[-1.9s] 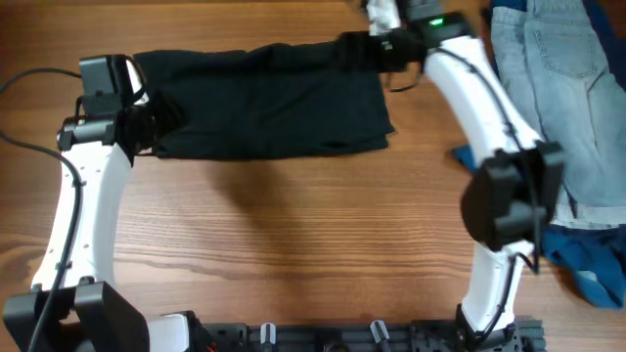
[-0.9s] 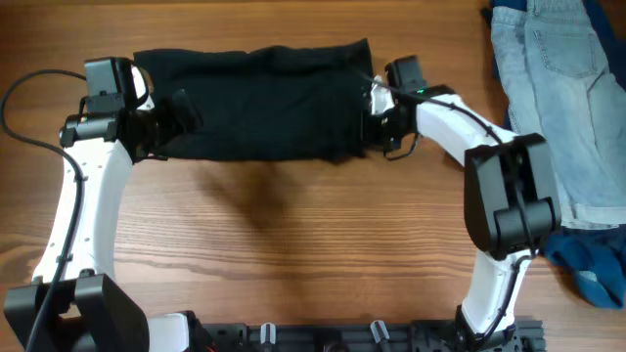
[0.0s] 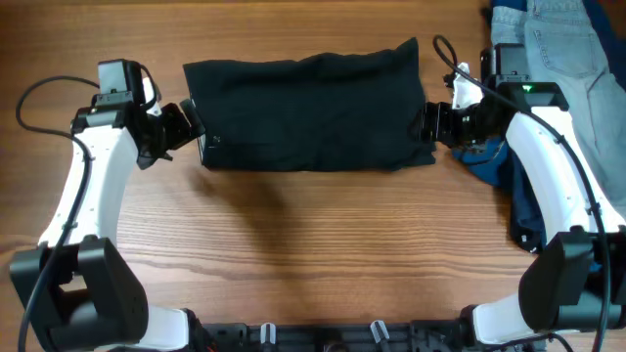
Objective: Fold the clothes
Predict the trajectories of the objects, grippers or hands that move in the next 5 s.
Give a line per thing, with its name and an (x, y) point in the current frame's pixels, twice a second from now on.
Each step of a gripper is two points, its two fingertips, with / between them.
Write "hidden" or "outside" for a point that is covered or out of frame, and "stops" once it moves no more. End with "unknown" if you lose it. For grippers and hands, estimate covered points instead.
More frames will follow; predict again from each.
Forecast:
black garment: (311, 112) (311, 112) (314, 113) (289, 126) (297, 131) (312, 130) (314, 131) (316, 131) (313, 129) (308, 126) (308, 123)
robot's left gripper: (164, 149)/(203, 125) (184, 141)/(217, 118) (216, 122)/(231, 112) (193, 143)/(194, 143) (197, 124)/(197, 124) (337, 121)/(349, 123) (299, 115)/(339, 114) (153, 113)/(193, 91) (183, 111)/(225, 98) (187, 109)/(230, 100) (308, 118)/(309, 118)
robot's right gripper: (408, 132)/(442, 139) (377, 126)/(411, 126) (377, 125)/(411, 126) (384, 103)/(384, 103) (358, 136)/(358, 136) (356, 137)/(356, 137) (397, 91)/(408, 96) (346, 167)/(346, 167) (348, 135)/(348, 135) (322, 141)/(326, 140) (436, 43)/(472, 53)

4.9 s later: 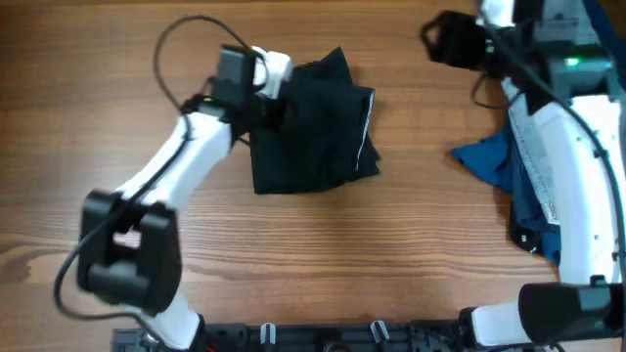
black garment: (310, 126) (301, 112) (230, 110) (158, 108) (115, 107) (117, 99) (118, 96) (124, 94) (133, 88) (143, 81) (143, 81)
robot's left gripper: (288, 106)/(296, 109) (316, 111)/(318, 111) (121, 94)/(121, 94) (90, 94)/(121, 60) (120, 171)/(129, 158) (118, 140)/(120, 136) (112, 138)/(123, 119) (70, 131)/(70, 131) (94, 108)/(94, 108) (88, 115)/(88, 115) (110, 147)/(110, 147)
robot's right gripper: (426, 35)/(462, 43) (435, 54)/(471, 64) (421, 60)/(457, 69) (407, 58)/(443, 65) (400, 64)/(435, 71) (400, 63)/(435, 70) (400, 55)/(435, 61) (400, 69)/(435, 75) (400, 69)/(435, 75) (400, 71)/(435, 77) (384, 78)/(420, 81)

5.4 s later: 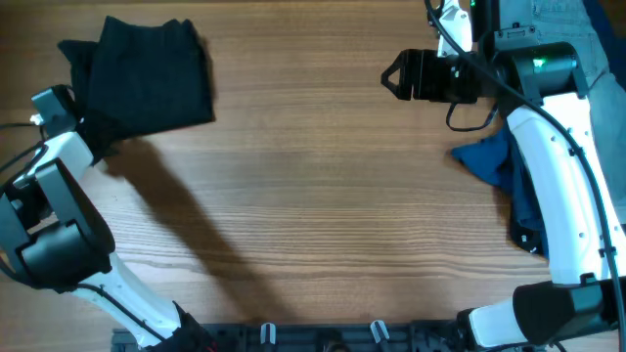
robot's left gripper: (104, 131)/(104, 131) (96, 137)/(114, 102) (81, 208)/(116, 162) (94, 226)/(128, 179) (97, 168)/(143, 149) (157, 186)/(202, 182) (165, 188)/(209, 185) stops
robot's right gripper: (384, 79)/(420, 82) (379, 67)/(425, 67) (444, 35)/(511, 31) (434, 37)/(497, 34) (434, 38)/(497, 34) (433, 38)/(496, 34) (433, 38)/(496, 35) (453, 20)/(525, 8) (435, 176)/(489, 162) (431, 187)/(483, 174) (431, 187)/(483, 174)

